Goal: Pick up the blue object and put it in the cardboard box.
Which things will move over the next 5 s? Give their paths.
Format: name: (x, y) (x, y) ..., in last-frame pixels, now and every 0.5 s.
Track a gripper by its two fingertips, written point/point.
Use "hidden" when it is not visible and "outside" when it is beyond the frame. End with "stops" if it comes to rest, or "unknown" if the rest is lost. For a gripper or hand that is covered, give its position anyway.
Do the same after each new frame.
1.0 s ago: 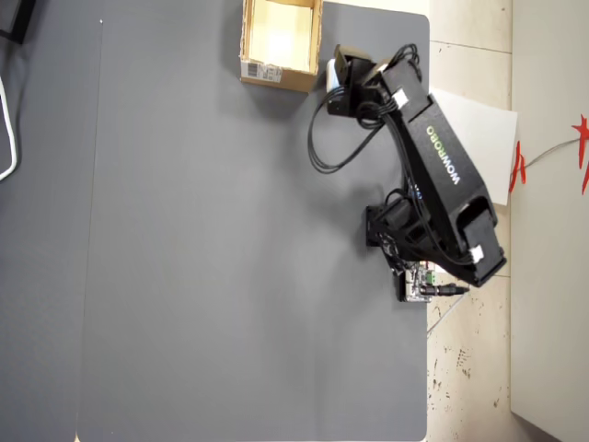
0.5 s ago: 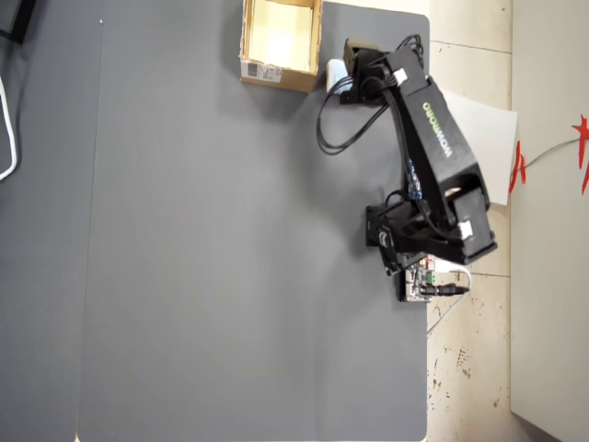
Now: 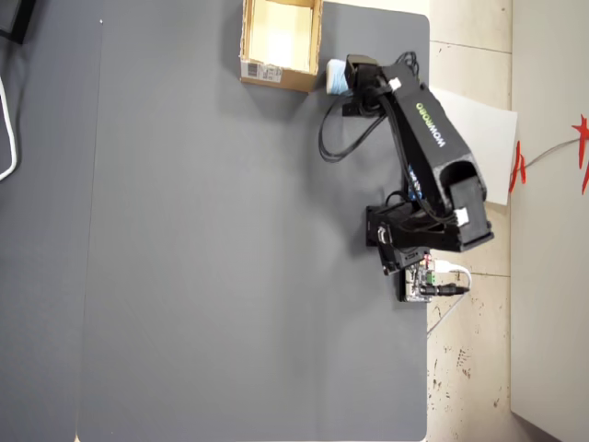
light blue yarn spool: (349, 77) (346, 82) (347, 61) (329, 18) (299, 19) (282, 34) (276, 48) stops
black robot gripper: (350, 61)/(346, 110) (345, 65)/(348, 100) (344, 43)/(348, 77) (328, 8)/(332, 36) (298, 2)/(303, 39) (288, 8)/(287, 46) (286, 15)/(286, 55) (277, 50)/(286, 91) (274, 121)/(284, 145) (280, 176)/(289, 186) (285, 209)/(292, 211)

